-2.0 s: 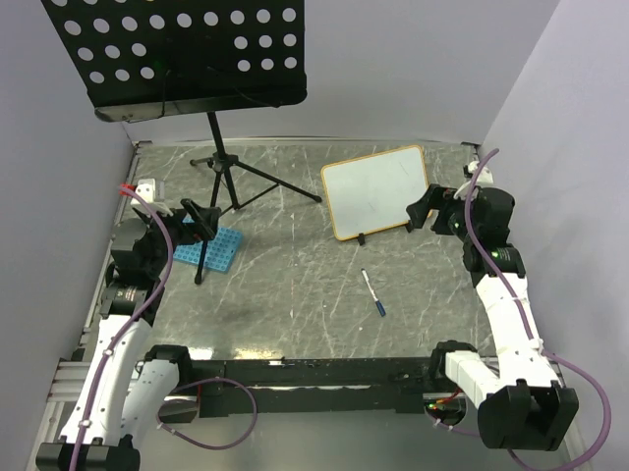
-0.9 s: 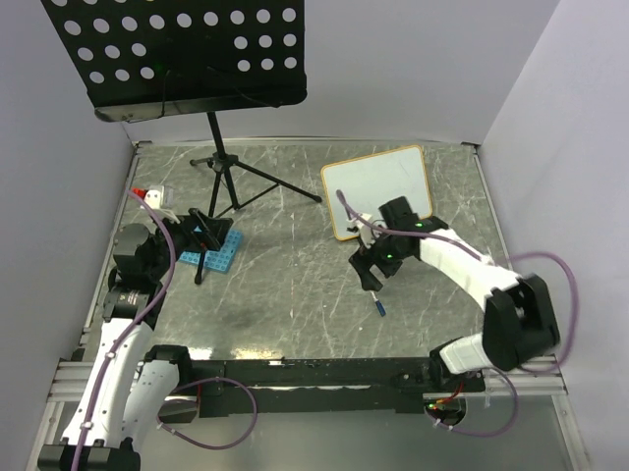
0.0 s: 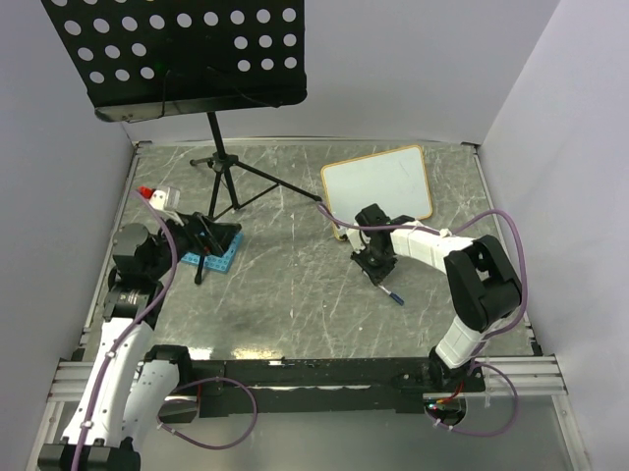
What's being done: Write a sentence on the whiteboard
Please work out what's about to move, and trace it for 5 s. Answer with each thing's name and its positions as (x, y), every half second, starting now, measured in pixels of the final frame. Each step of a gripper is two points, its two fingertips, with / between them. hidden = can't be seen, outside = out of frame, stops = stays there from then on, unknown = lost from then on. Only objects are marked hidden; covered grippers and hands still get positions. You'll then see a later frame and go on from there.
white marker pen: (378, 285) (374, 274) (369, 264) (364, 260) (352, 277) (353, 283) stops
blue marker cap: (397, 298) (387, 293) (378, 289) (367, 287) hidden hidden hidden hidden hidden hidden hidden
robot's left gripper: (213, 218)/(239, 225) (316, 280)/(329, 290) (365, 276)/(377, 280) (375, 275)/(376, 276) (342, 296)/(343, 297) (345, 305)/(345, 306) (343, 306)/(344, 307) (334, 296)/(341, 311) (339, 307)/(340, 307) (329, 303)/(329, 304) (331, 306)/(331, 307)
robot's right gripper: (375, 284)/(378, 281) (368, 270)/(370, 269) (363, 254)/(364, 254) (363, 252)/(365, 252) (366, 281)/(364, 261) (351, 300)/(346, 287) (344, 289)/(344, 287) (346, 284)/(345, 282) (347, 282)/(347, 280) (352, 301)/(344, 281) (346, 296)/(341, 282)

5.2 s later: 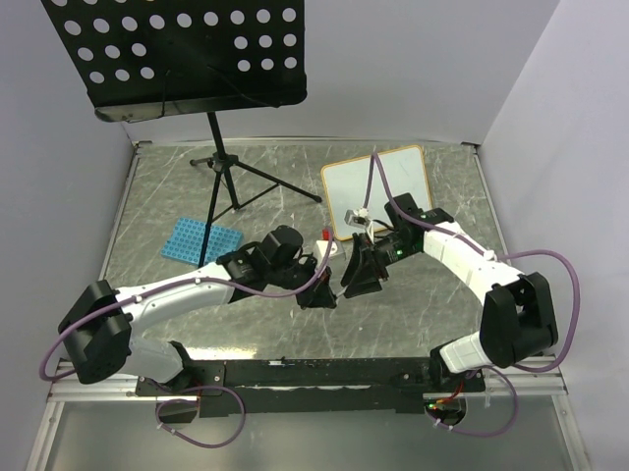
white marker pen: (352, 285) (351, 284) (351, 284) (351, 283) (353, 280) (356, 275) (370, 260) (372, 258) (375, 255) (379, 253) (380, 252)
blue marker cap: hidden hidden hidden hidden hidden (313, 317) (298, 308) hidden (299, 296) stops
robot's left gripper: (334, 304)/(335, 305) (336, 304)/(336, 305) (336, 303)/(336, 303) (336, 301)/(336, 302) (336, 302)/(336, 303) (316, 321)/(316, 321) (298, 307)/(298, 307) (292, 295)/(297, 295) (285, 263)/(310, 264) (316, 215)/(333, 215) (329, 208)/(339, 209)
robot's right gripper: (344, 296)/(341, 284) (342, 290)/(340, 283) (341, 287)/(340, 284) (342, 288)/(340, 283) (342, 287)/(341, 285) (355, 272)/(354, 270) (367, 256)/(367, 255) (370, 254)/(370, 252) (372, 252)/(373, 251) (378, 249)/(379, 247) (378, 249)/(379, 247)

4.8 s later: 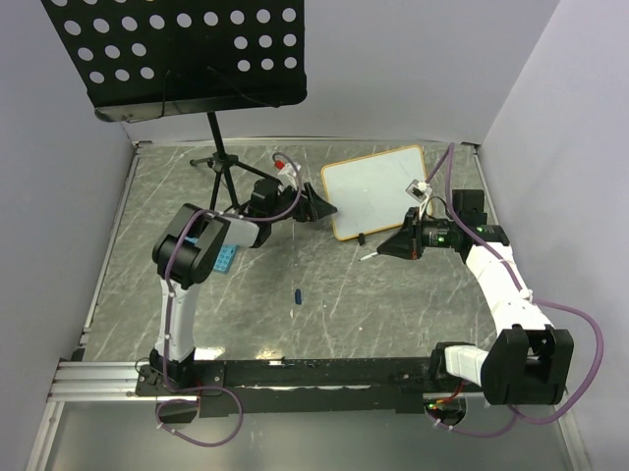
white marker pen: (380, 252) (380, 252) (381, 252) (383, 251) (383, 253) (382, 260) (381, 265) (373, 275) (371, 277) stops
yellow-framed whiteboard: (377, 192) (377, 192) (377, 192) (379, 188) (377, 177) (358, 206) (343, 252) (343, 277) (345, 285) (346, 289) (347, 293)
robot's left gripper: (323, 210)/(336, 210) (337, 203)/(341, 203) (343, 195)/(343, 195) (344, 194)/(344, 194) (341, 180)/(341, 180) (318, 205)/(319, 206) (303, 258)/(303, 259) (303, 284)/(303, 284) (309, 292)/(309, 293) (310, 300)/(310, 300) (312, 300)/(313, 300)
robot's right gripper: (378, 249)/(379, 247) (378, 249)/(379, 247) (379, 248)/(380, 247) (381, 248)/(382, 246) (381, 249)/(382, 247) (382, 258)/(382, 255) (380, 262)/(380, 259) (369, 273)/(370, 270) (368, 276)/(368, 273) stops

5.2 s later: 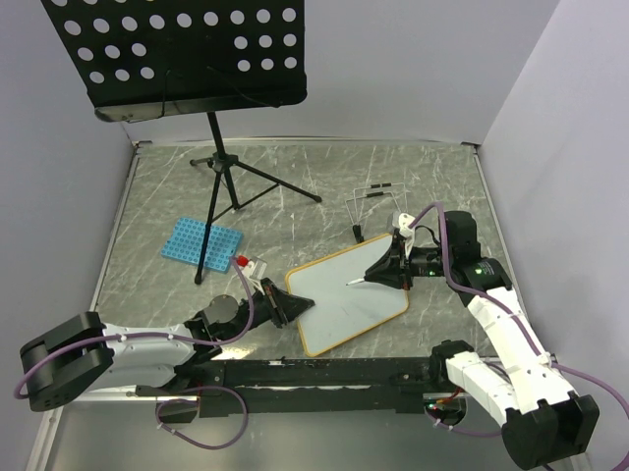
white marker pen: (368, 278) (367, 277) (366, 272) (365, 270) (364, 276) (358, 273) (348, 272) (346, 264) (346, 265) (347, 270) (347, 271)
yellow-framed whiteboard: (348, 294) (348, 293) (347, 291) (349, 292) (350, 292) (353, 285) (365, 280) (369, 282) (368, 281) (364, 276) (361, 273)
robot's left gripper: (313, 300)/(313, 300) (313, 299)/(313, 300) (313, 297)/(313, 297) (314, 299)/(315, 299) (315, 300)/(315, 300) (316, 291)/(317, 291) (329, 291)/(329, 291) (334, 290)/(335, 290) (334, 288)/(334, 288) (331, 285)/(332, 285) (328, 284)/(329, 284)
robot's right gripper: (364, 276)/(365, 273) (364, 276)/(365, 272) (362, 270)/(363, 266) (361, 270)/(362, 267) (361, 274)/(362, 270) (355, 275)/(355, 271) (343, 269)/(343, 265) (340, 262)/(341, 258) (340, 265)/(341, 261) (343, 269)/(344, 265) (343, 271)/(344, 267)

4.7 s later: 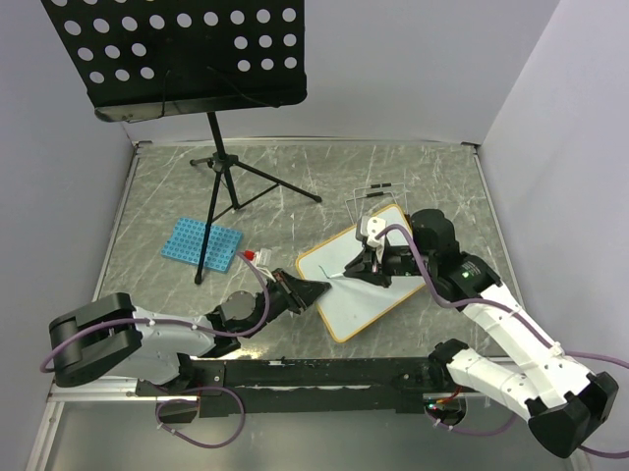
white marker pen: (348, 273) (347, 270) (347, 263) (348, 265) (350, 274) (352, 268) (355, 253) (355, 260) (358, 264) stops
robot's right gripper: (344, 272)/(345, 268) (342, 267)/(343, 263) (342, 258)/(343, 254) (343, 262)/(344, 258) (347, 277)/(348, 273) (347, 271)/(348, 267) (351, 244)/(352, 240) (351, 258)/(351, 254) (356, 262)/(356, 258) (361, 260)/(361, 256) (361, 261)/(362, 257)

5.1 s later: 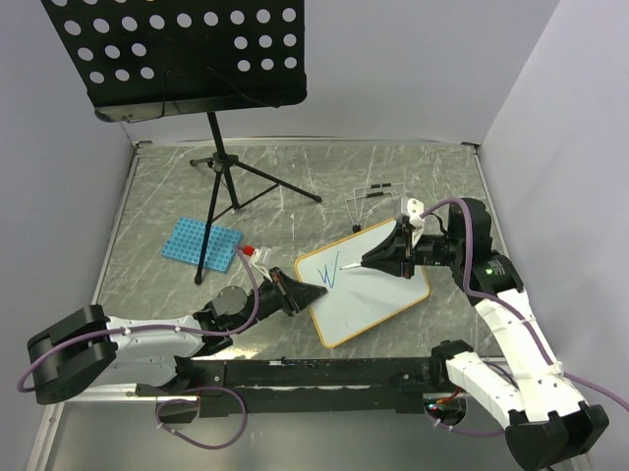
white marker pen: (363, 263) (366, 262) (369, 263) (372, 262) (369, 266) (369, 269) (369, 267) (367, 263) (365, 255) (361, 250) (359, 253)
yellow-framed whiteboard: (363, 282) (365, 274) (364, 272) (364, 270) (366, 267) stops
robot's left gripper: (325, 288)/(325, 288) (327, 282)/(327, 282) (326, 280)/(327, 280) (327, 278)/(327, 278) stops
robot's right gripper: (362, 261)/(362, 257) (366, 258)/(366, 255) (369, 261)/(369, 257) (369, 259)/(370, 255) (367, 264)/(367, 260) (366, 267)/(367, 263) (367, 266)/(368, 262) (363, 262)/(364, 258) (361, 253)/(362, 249) (357, 248)/(358, 244) (353, 250)/(355, 246)

